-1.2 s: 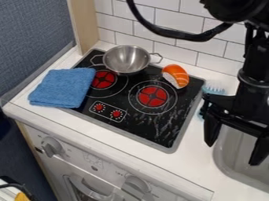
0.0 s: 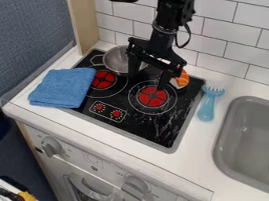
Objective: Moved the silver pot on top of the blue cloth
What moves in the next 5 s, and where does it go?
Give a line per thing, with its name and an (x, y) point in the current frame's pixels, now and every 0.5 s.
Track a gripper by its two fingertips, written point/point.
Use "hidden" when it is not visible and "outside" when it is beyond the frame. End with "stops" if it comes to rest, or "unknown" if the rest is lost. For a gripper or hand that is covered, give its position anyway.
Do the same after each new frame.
silver pot: (127, 60) (127, 60) (126, 60) (121, 60) (110, 57) (101, 53) (82, 57) (53, 74) (48, 78) (53, 78) (59, 78)
black robot gripper: (132, 77)/(159, 89) (128, 72)/(151, 83) (125, 67)/(145, 79) (125, 70)/(139, 79) (123, 67)/(129, 72) (115, 62)/(122, 67) (97, 66)/(104, 71) (69, 80)/(76, 85) (64, 84)/(73, 87) (68, 85)/(79, 88) (71, 86)/(86, 88)

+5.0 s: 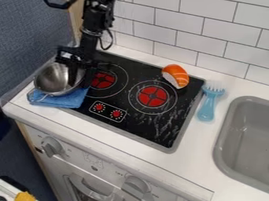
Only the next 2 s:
black robot gripper: (71, 86)/(86, 88) (74, 79)/(102, 80) (93, 72)/(126, 74) (105, 68)/(140, 74) (108, 67)/(143, 72)

